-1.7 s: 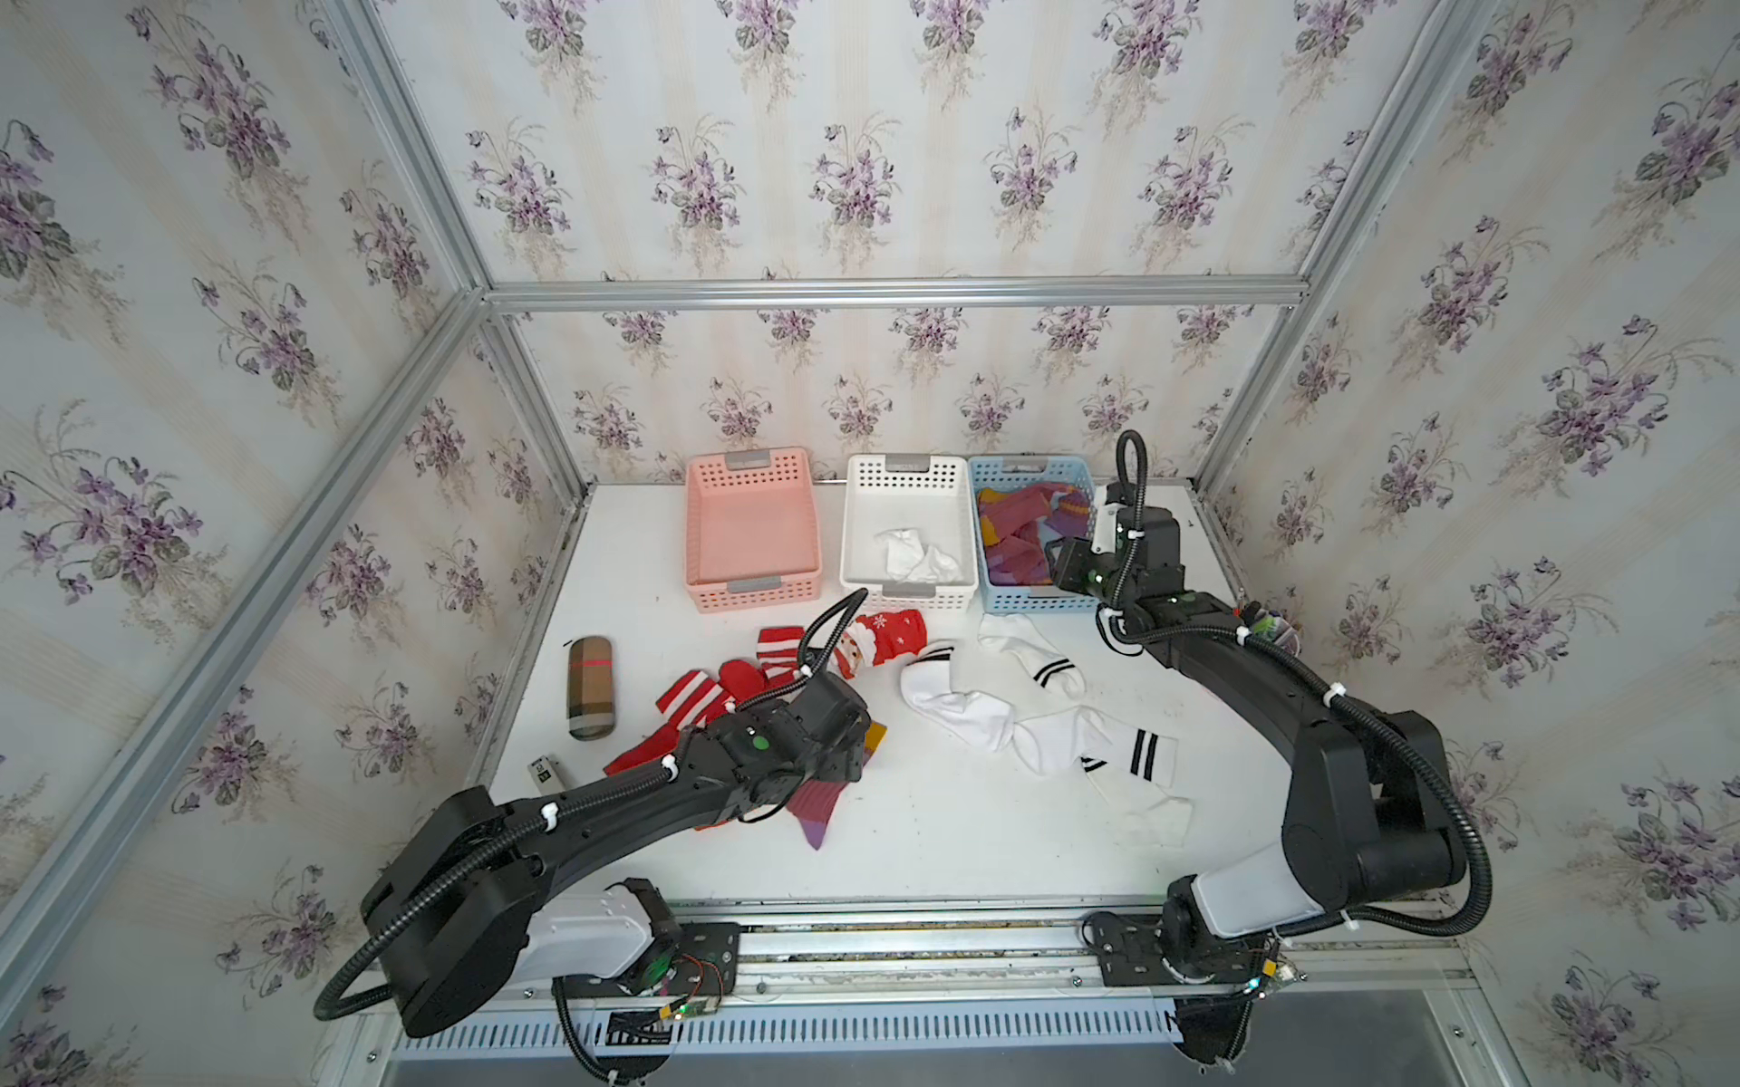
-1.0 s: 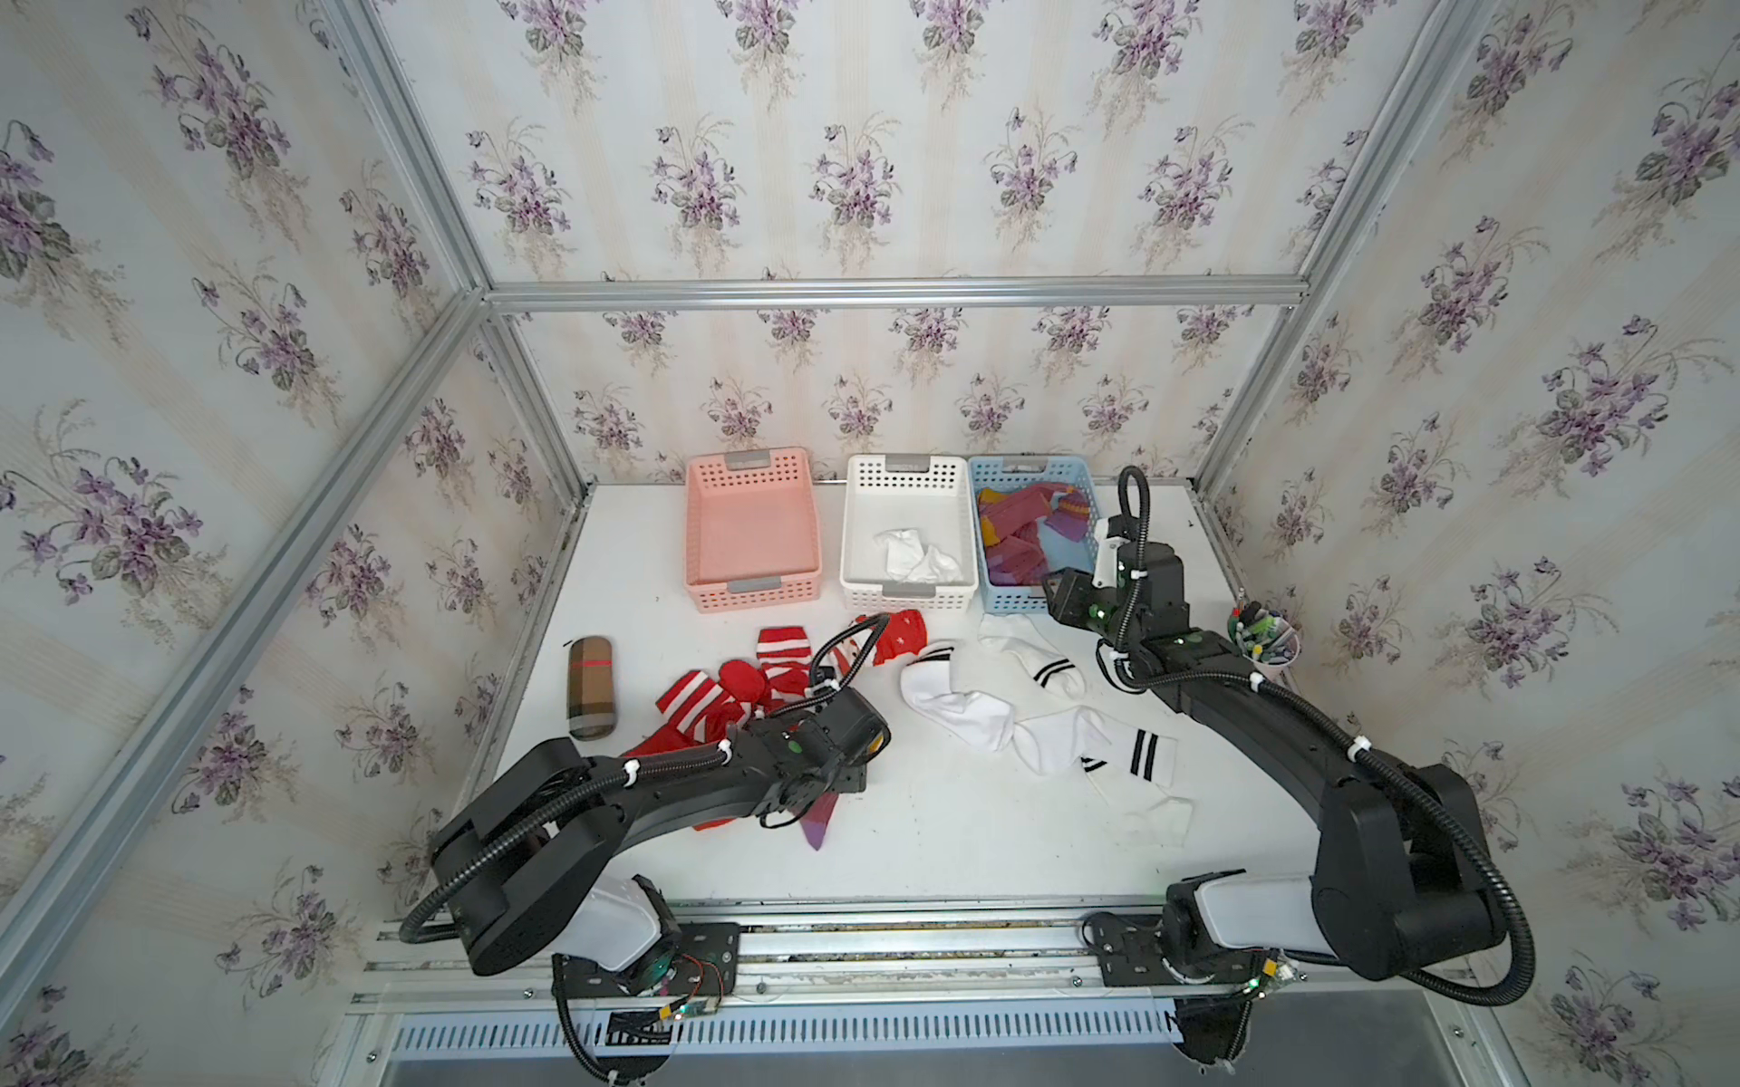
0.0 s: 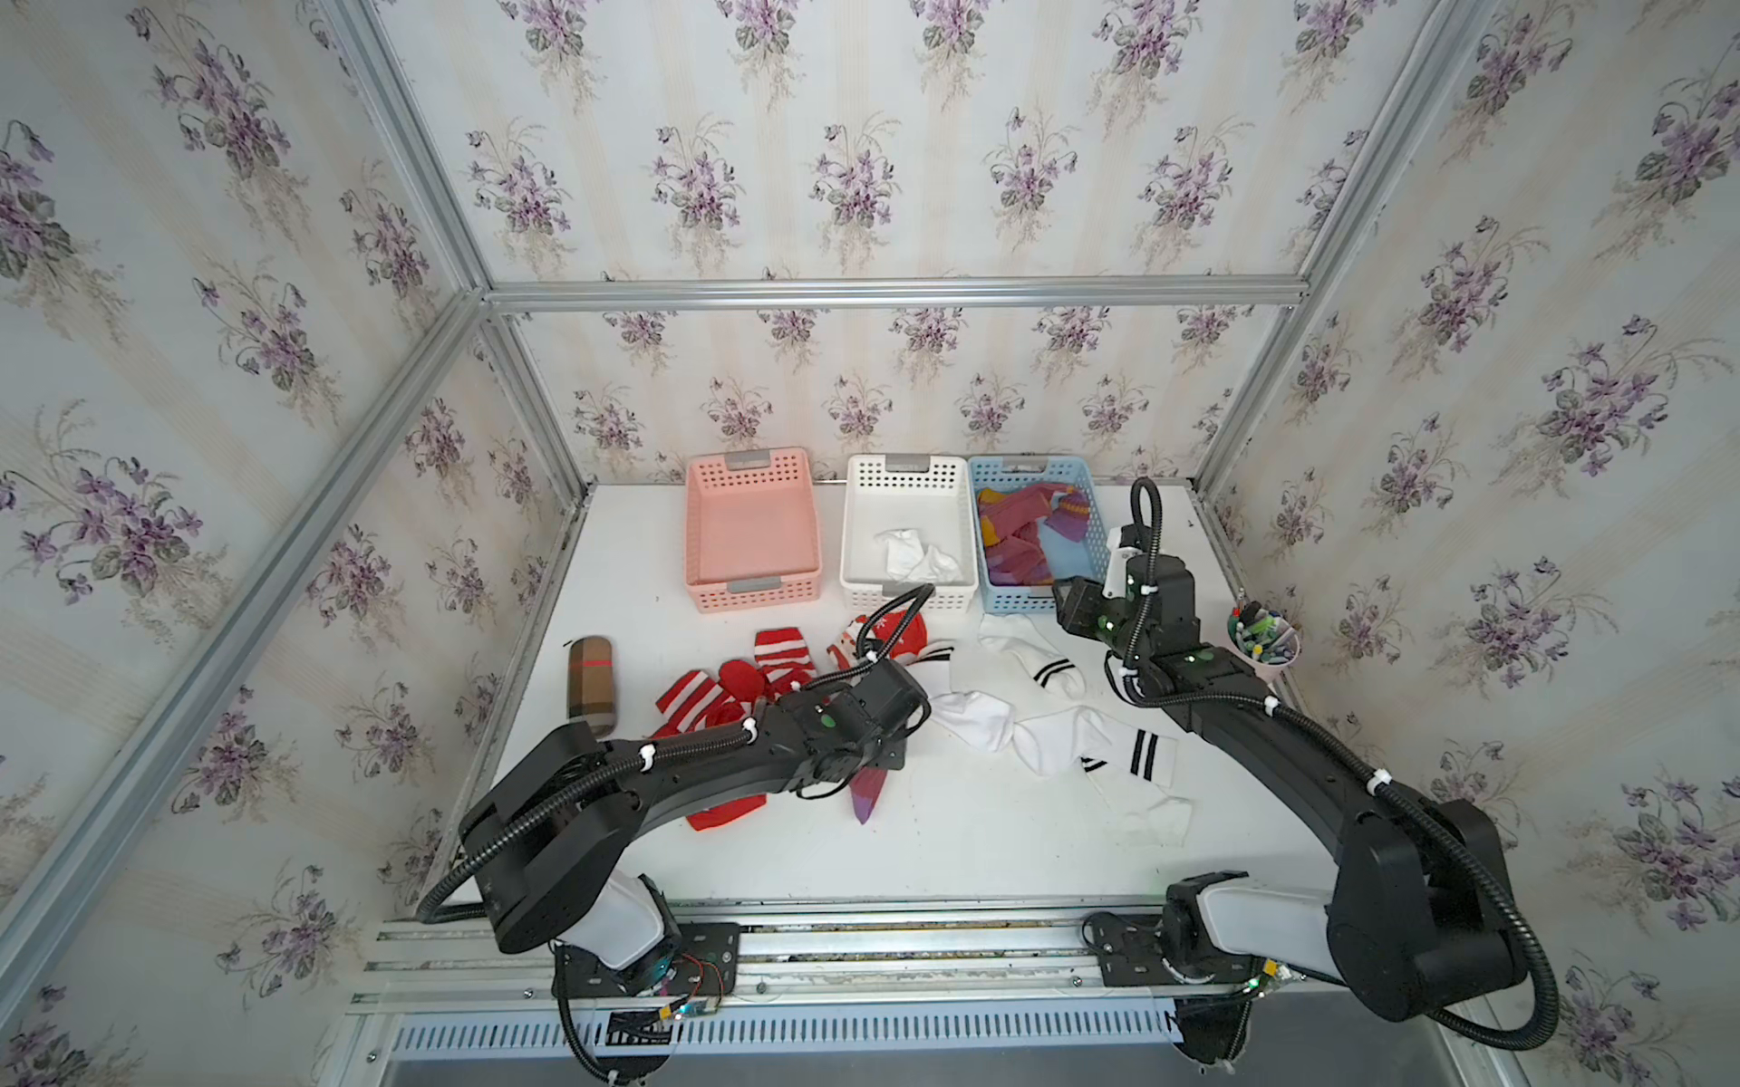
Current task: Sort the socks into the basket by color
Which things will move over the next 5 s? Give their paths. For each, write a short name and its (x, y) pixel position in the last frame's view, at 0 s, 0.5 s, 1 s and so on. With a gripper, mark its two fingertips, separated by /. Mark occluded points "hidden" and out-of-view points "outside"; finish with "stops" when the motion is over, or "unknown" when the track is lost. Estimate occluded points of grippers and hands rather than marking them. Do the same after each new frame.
purple sock with yellow cuff: (875, 764) (927, 683) (979, 603) (1016, 546) (1031, 518) (1035, 516) (1034, 536) stops
left gripper: (895, 764)/(903, 753) (943, 681)/(950, 670) (991, 598)/(997, 587) (1018, 538)/(1021, 527) (1035, 514)/(1038, 503) (1047, 513)/(1050, 502) (1054, 516)/(1059, 481) (1024, 516)/(1032, 473) (943, 576)/(949, 533) (844, 665)/(850, 620) (826, 683)/(829, 634)
right gripper: (1058, 625)/(1055, 584) (1066, 627)/(1062, 586) (1075, 630)/(1070, 587) (1077, 630)/(1071, 587) (1077, 633)/(1071, 589) (1079, 635)/(1073, 592) (1079, 638)/(1074, 595) (1082, 641)/(1076, 597) (1071, 654)/(1066, 611) (1053, 677)/(1048, 635) (1036, 686)/(1031, 648)

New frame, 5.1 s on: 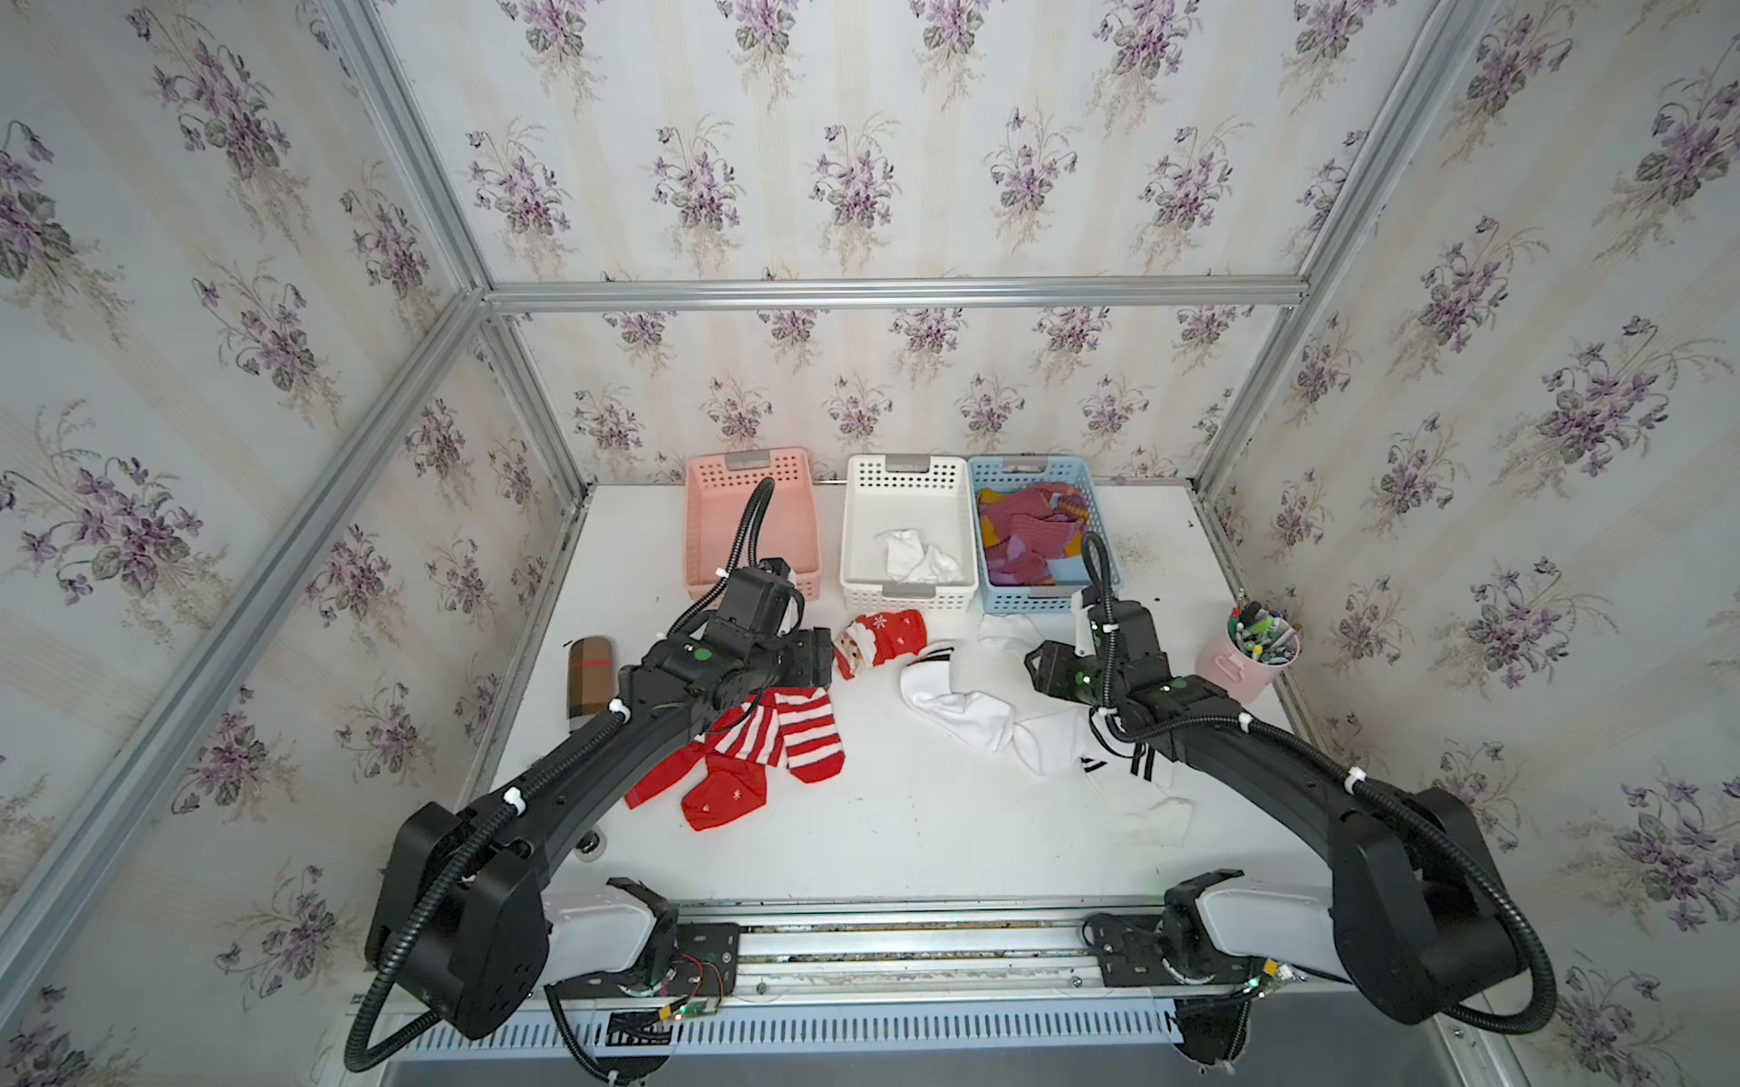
white sock with black stripes: (1033, 658) (1033, 658) (1033, 658) (1033, 658) (1033, 663) (1026, 656) (1029, 596) (987, 540) (931, 517) (905, 515) (900, 522)
left gripper: (826, 682)/(829, 633) (832, 679)/(832, 630) (837, 677)/(839, 628) (843, 674)/(845, 625) (845, 674)/(845, 625) (845, 676)/(845, 627) (845, 677)/(845, 628) (845, 674)/(848, 626) (849, 678)/(852, 629) (860, 682)/(864, 634) (875, 688)/(881, 639)
right gripper: (1033, 688)/(1028, 649) (1030, 696)/(1030, 655) (1030, 697)/(1030, 662) (1030, 698)/(1030, 669) (1030, 698)/(1030, 685) (1028, 685)/(1028, 673) (1032, 613)/(1032, 599) (998, 532)/(998, 518) (951, 493)/(946, 465) (947, 515)/(939, 479) (971, 571)/(962, 535)

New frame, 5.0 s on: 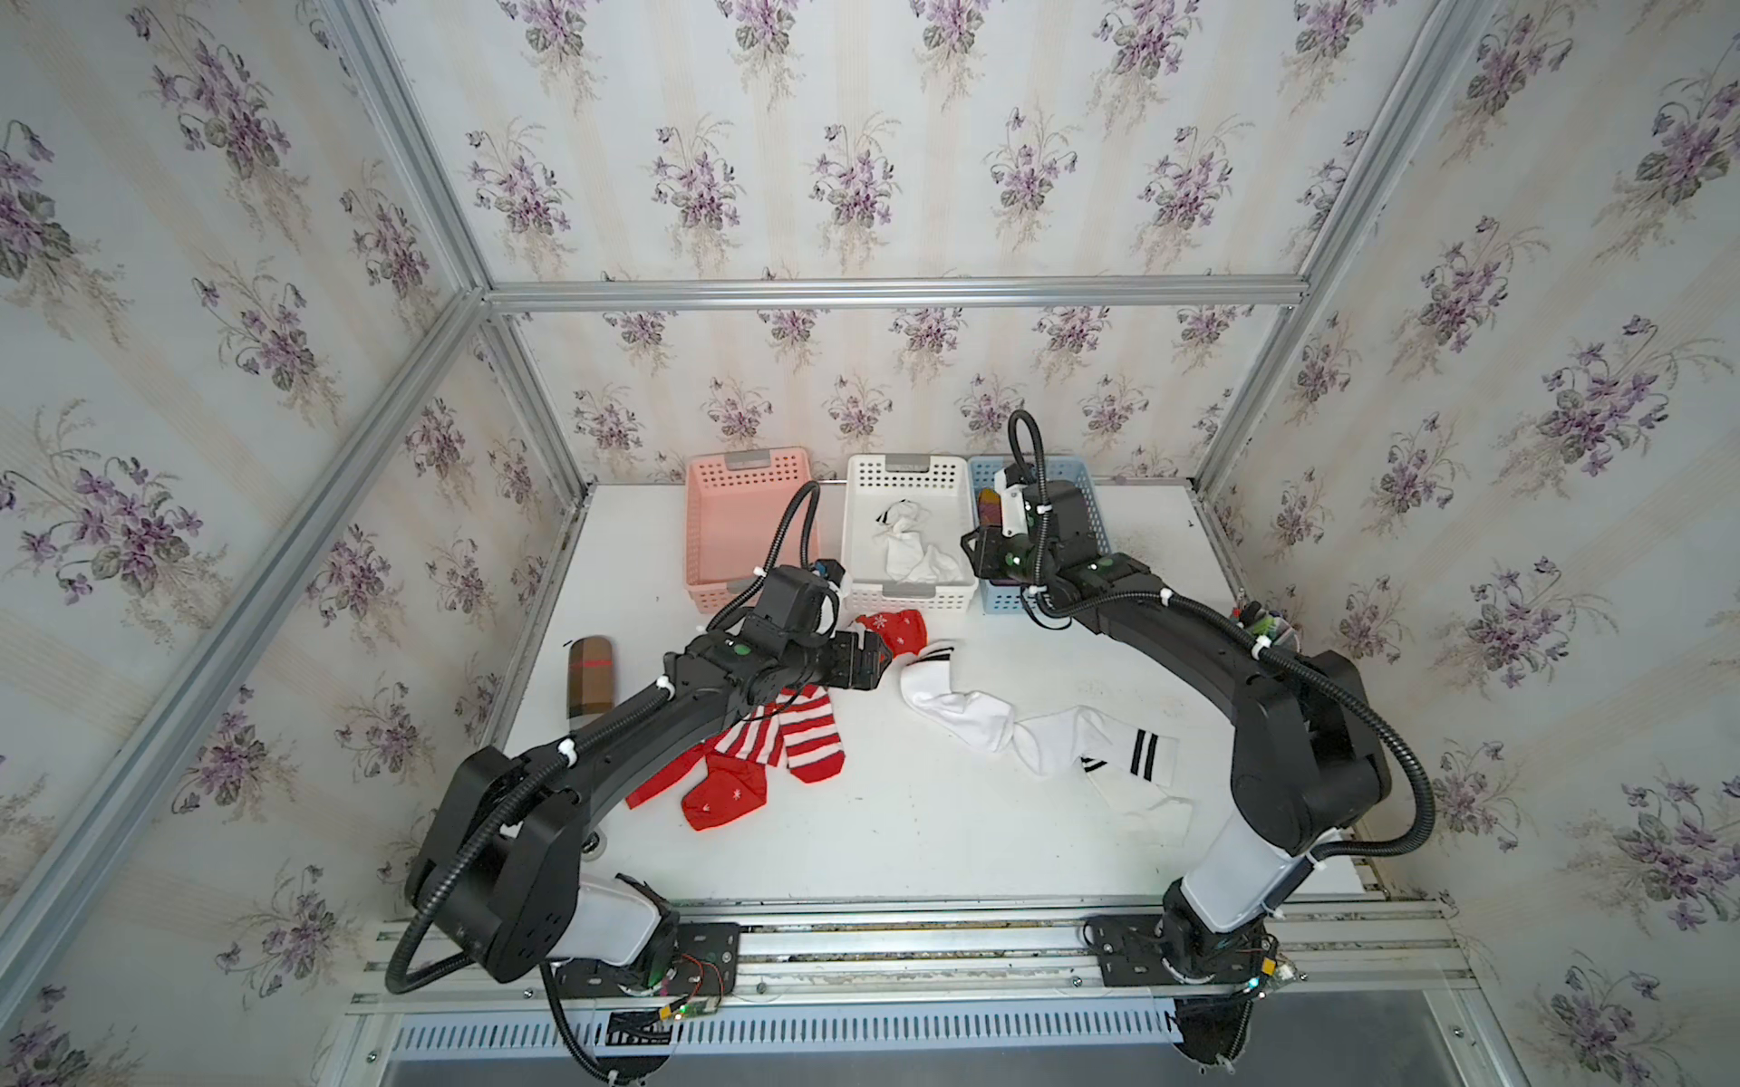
white sock with black stripes: (960, 704) (960, 704) (960, 704) (963, 704) (965, 701) (949, 674) (954, 585) (937, 535) (928, 546) stops
left gripper: (875, 688)/(881, 639) (899, 694)/(908, 649) (916, 694)/(927, 654) (919, 680)/(927, 659) (924, 663)/(929, 652) (933, 630)/(939, 620) (944, 559)/(949, 548) (931, 491)/(934, 480) (911, 497)/(918, 463) (884, 548)/(892, 509) (864, 600)/(872, 558)
right gripper: (971, 571)/(962, 535) (1003, 637)/(995, 598) (1030, 689)/(1022, 647) (1044, 719)/(1035, 674) (1052, 729)/(1044, 682) (1055, 728)/(1047, 679) (1055, 728)/(1047, 679) (1053, 728)/(1045, 679) (1050, 726)/(1042, 679) (1056, 730)/(1051, 687) (1051, 741)/(1046, 702)

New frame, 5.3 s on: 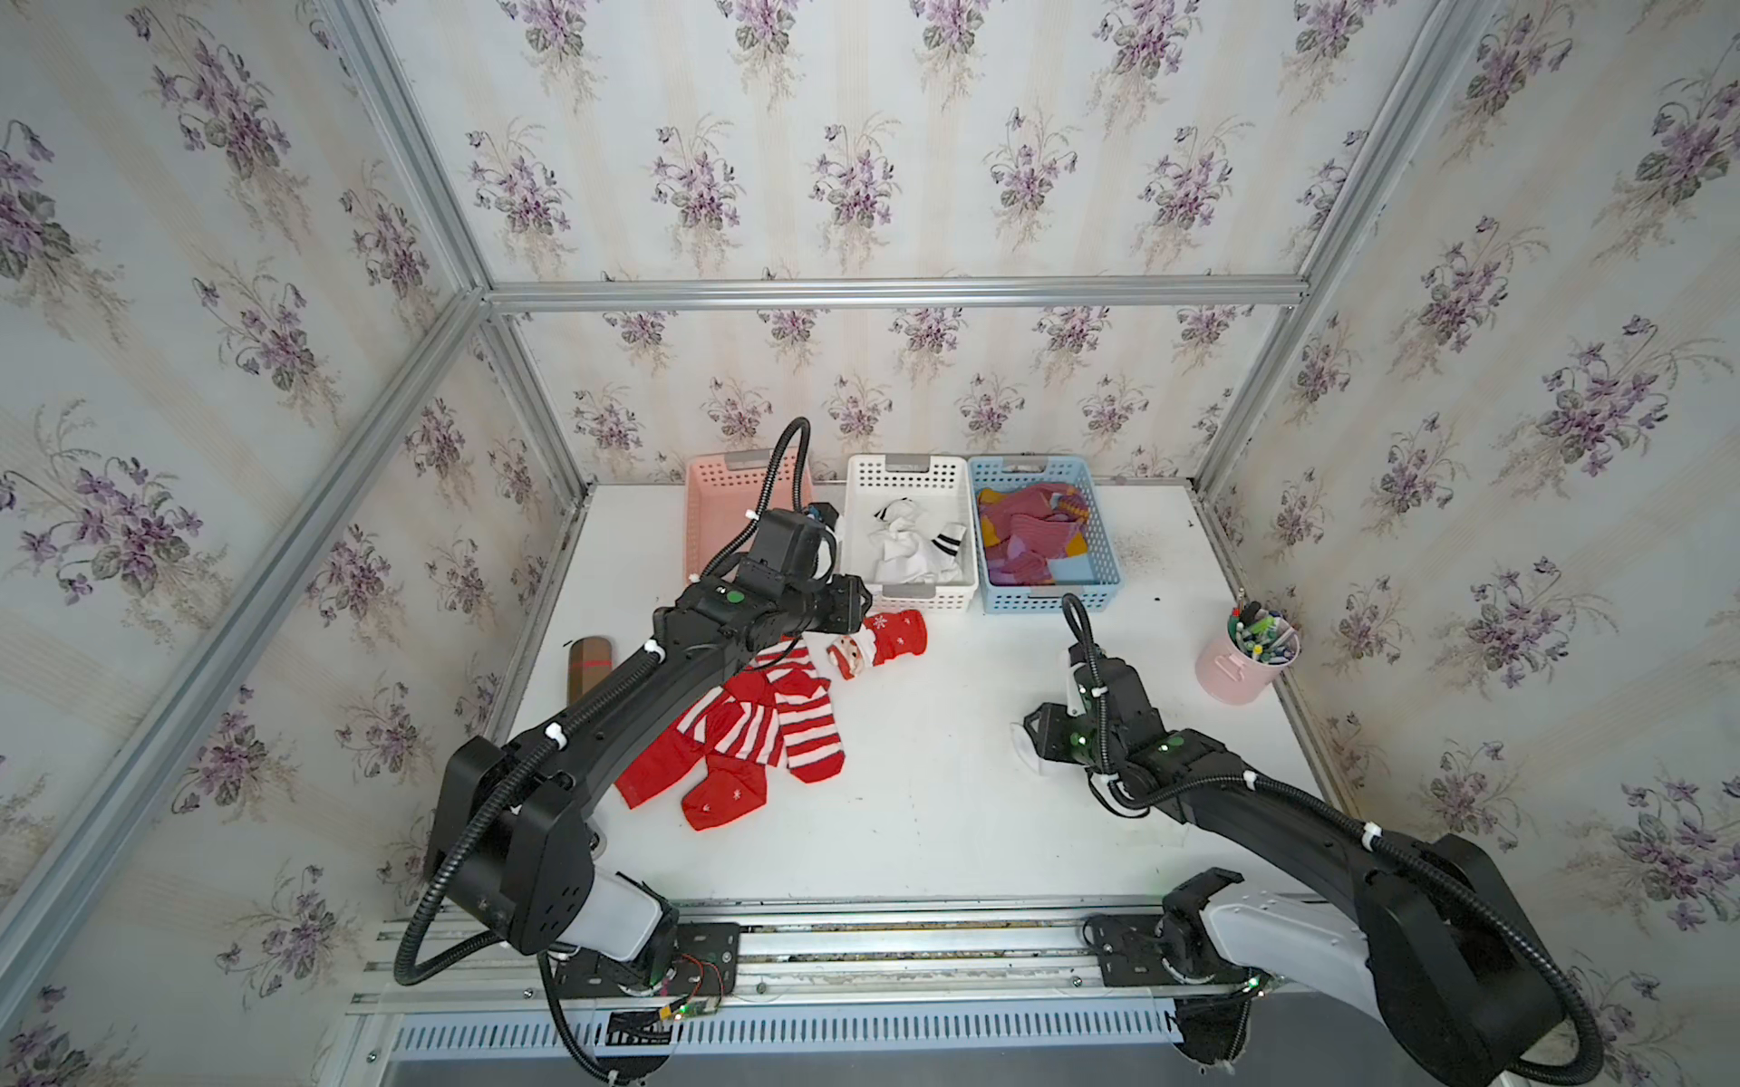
white sock with black stripes: (1066, 739) (1056, 730) (1046, 721) (1036, 712) (973, 602) (938, 526) (921, 525) (907, 534) stops
white sock with black stripes: (1156, 783) (1141, 775) (1127, 768) (1112, 761) (1085, 766) stops
left gripper: (859, 628)/(867, 584) (856, 635)/(864, 591) (852, 642)/(860, 597) (848, 649)/(856, 603) (843, 655)/(851, 608) (837, 661)/(845, 615) (835, 663)/(843, 617) (837, 664)/(845, 617) (853, 679)/(862, 632) (909, 724)/(922, 680) (968, 763)/(983, 721)
right gripper: (1036, 753)/(1028, 715) (1025, 717)/(1019, 688) (1014, 682)/(1010, 660) (1003, 647)/(1000, 633) (973, 545)/(970, 532) (942, 454)/(939, 444) (922, 455)/(919, 443) (916, 469)/(910, 448) (942, 498)/(931, 464) (989, 547)/(983, 508) (1020, 573)/(1017, 531)

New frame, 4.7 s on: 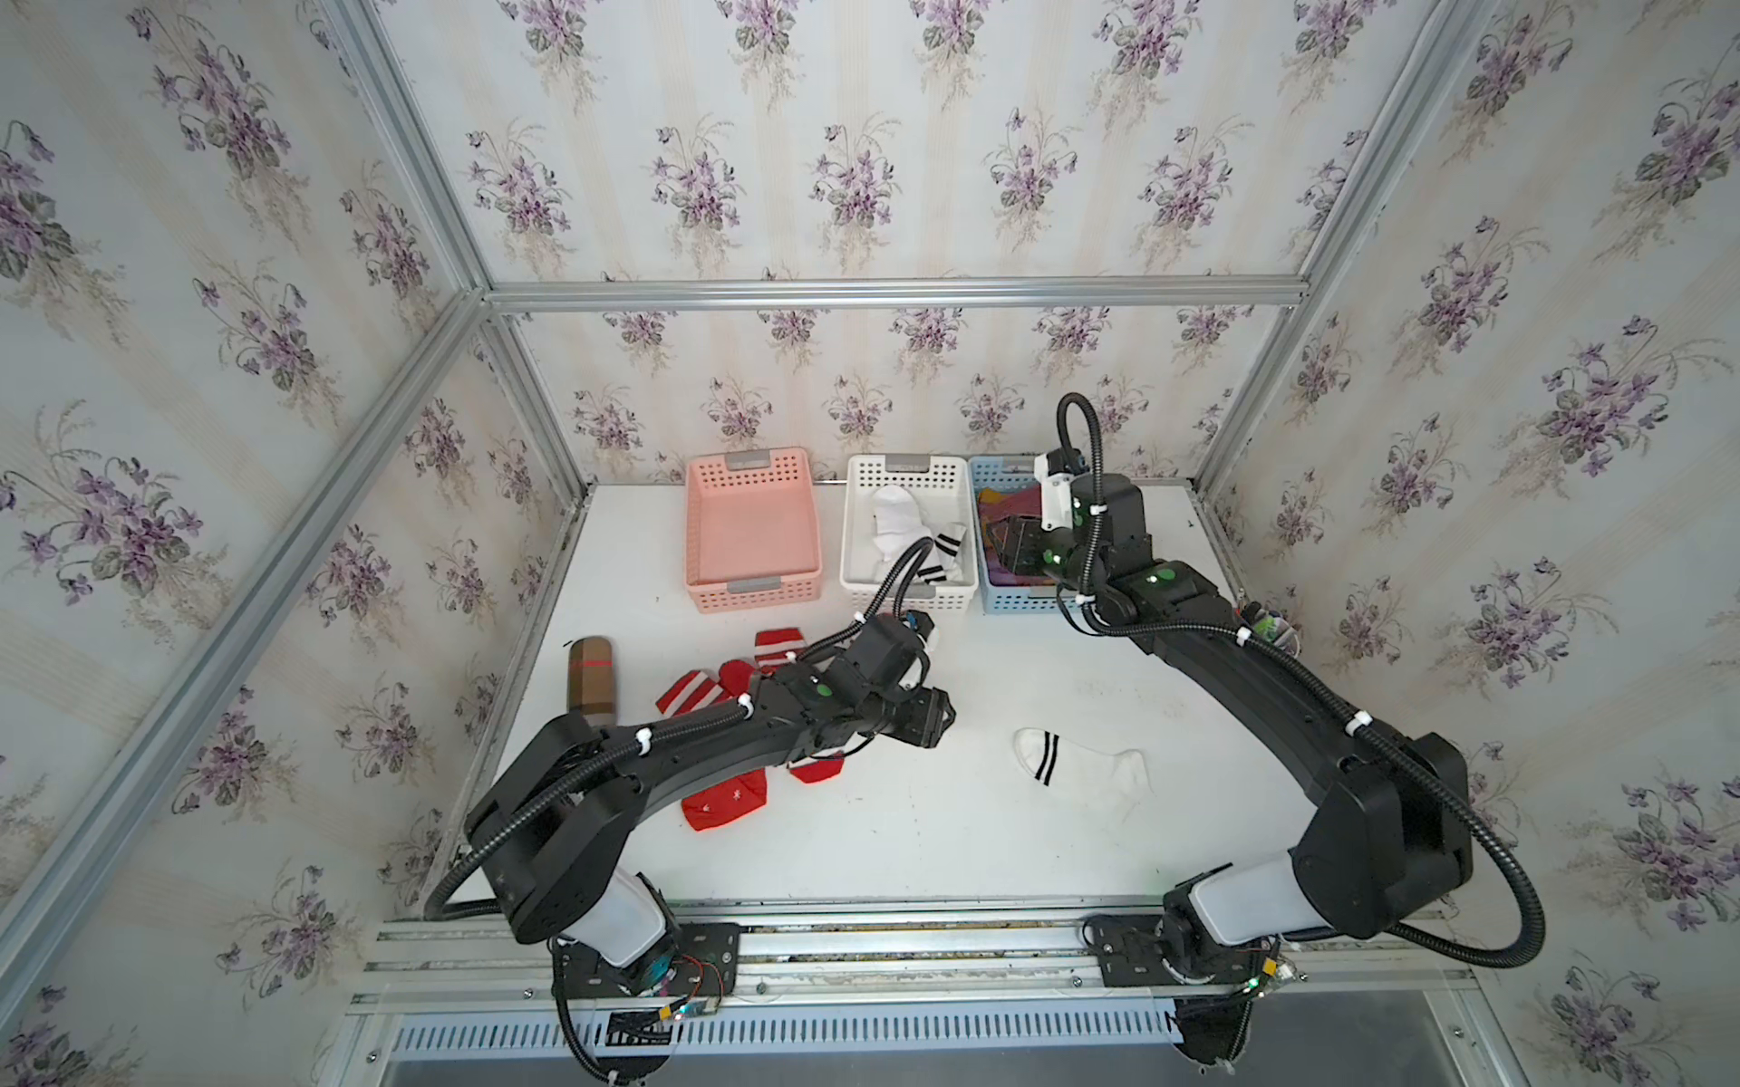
white sock with black stripes: (1085, 766) (1085, 766) (1085, 766) (1085, 766) (1083, 766) (1062, 756) (1030, 695) (985, 585) (962, 540) (927, 531) (916, 535)
left gripper: (935, 745)/(952, 701) (990, 774)/(1003, 734) (1018, 785)/(1034, 740) (1030, 783)/(1042, 749) (1030, 774)/(1039, 758) (1029, 750)/(1037, 739) (1019, 677)/(1027, 666) (979, 569)/(984, 558) (964, 500)/(967, 489) (927, 487)/(930, 472) (886, 525)/(894, 490)
right gripper: (1009, 565)/(1006, 524) (1028, 579)/(1025, 535) (1044, 587)/(1041, 544) (1053, 592)/(1050, 548) (1059, 594)/(1056, 551) (1064, 602)/(1059, 558) (1069, 612)/(1063, 569) (1071, 616)/(1065, 573) (1074, 622)/(1068, 578) (1072, 632)/(1066, 588) (1033, 653)/(1024, 611)

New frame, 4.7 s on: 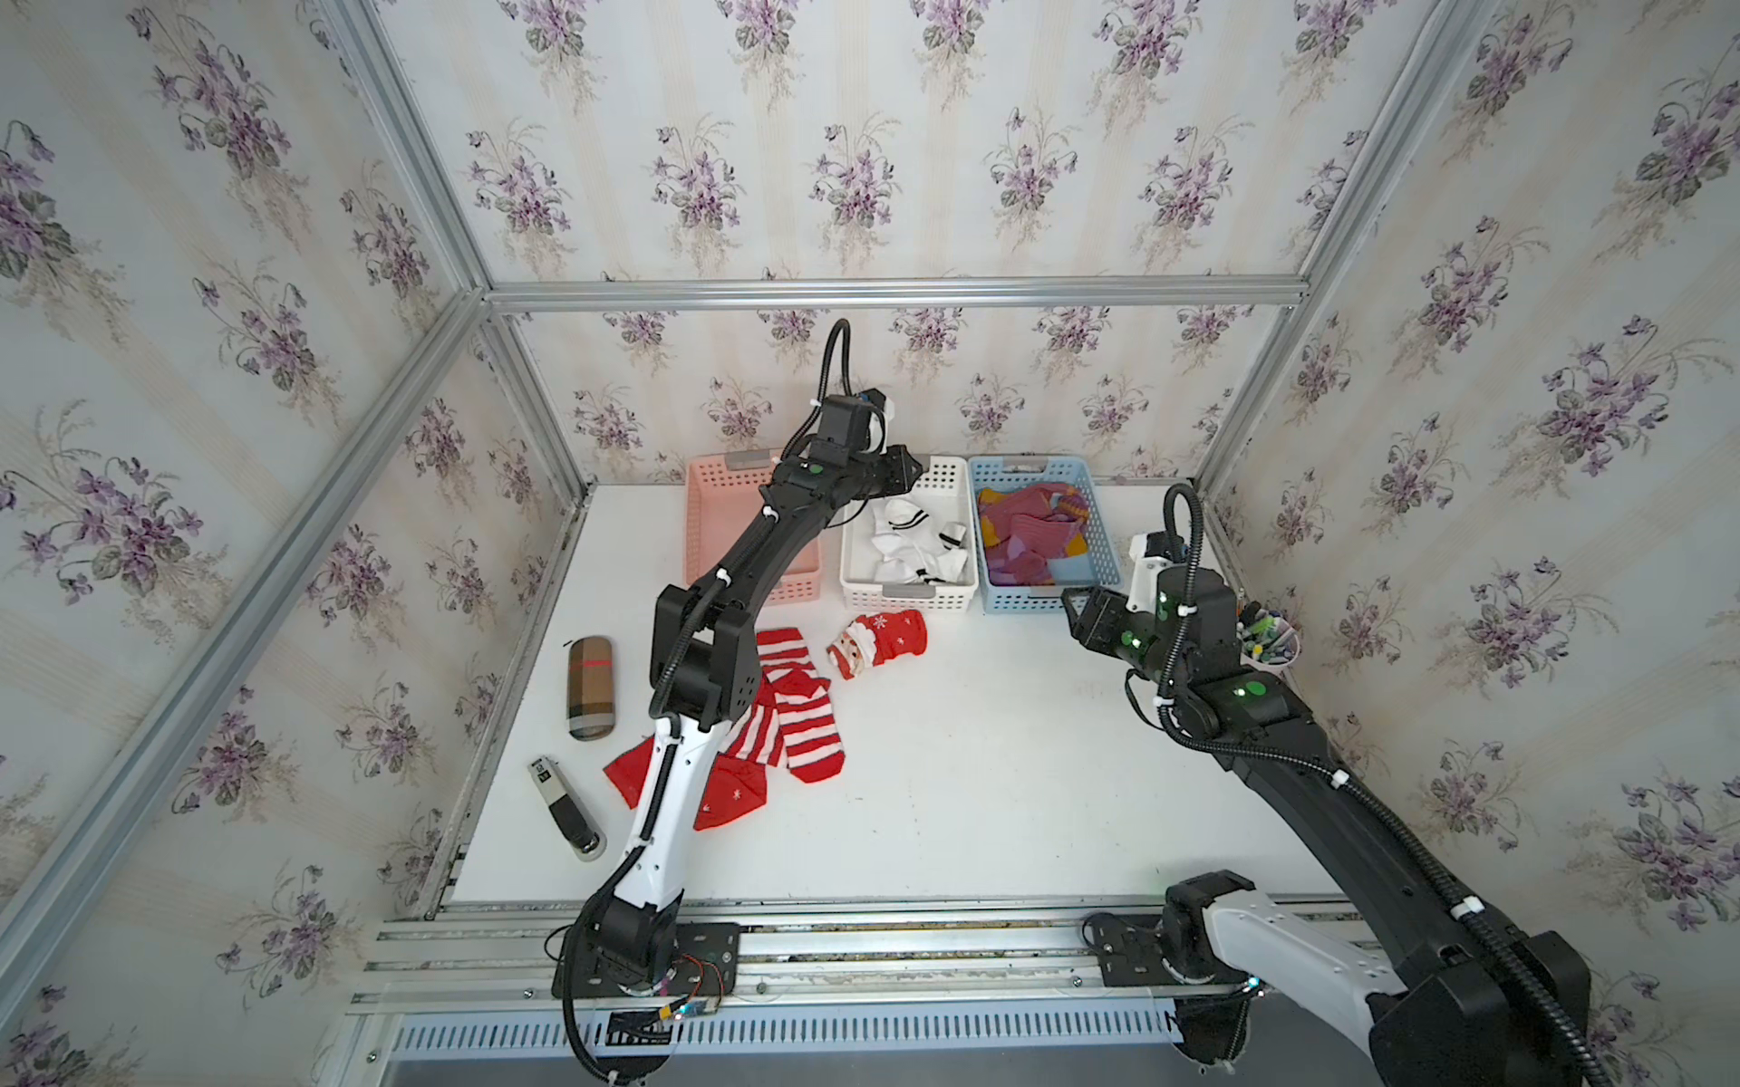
red and white striped sock: (799, 707) (799, 707) (799, 707) (799, 707) (799, 707) (799, 707) (799, 704) (797, 684) (786, 615) (775, 551) (768, 528)
left gripper: (911, 489)/(919, 457) (870, 548)/(877, 512) (829, 608)/(836, 568) (790, 663)/(795, 620) (776, 680)/(782, 635) (765, 703)/(771, 657) (763, 714)/(768, 668) (760, 719)/(765, 673) stops
right gripper: (1071, 633)/(1066, 590) (1007, 667)/(996, 625) (943, 700)/(927, 660) (880, 735)/(858, 697) (847, 761)/(826, 728) (831, 766)/(812, 738) (826, 742)/(819, 731) (819, 696)/(814, 685) (797, 601)/(792, 590) (784, 535)/(778, 524) (774, 509)/(767, 496)

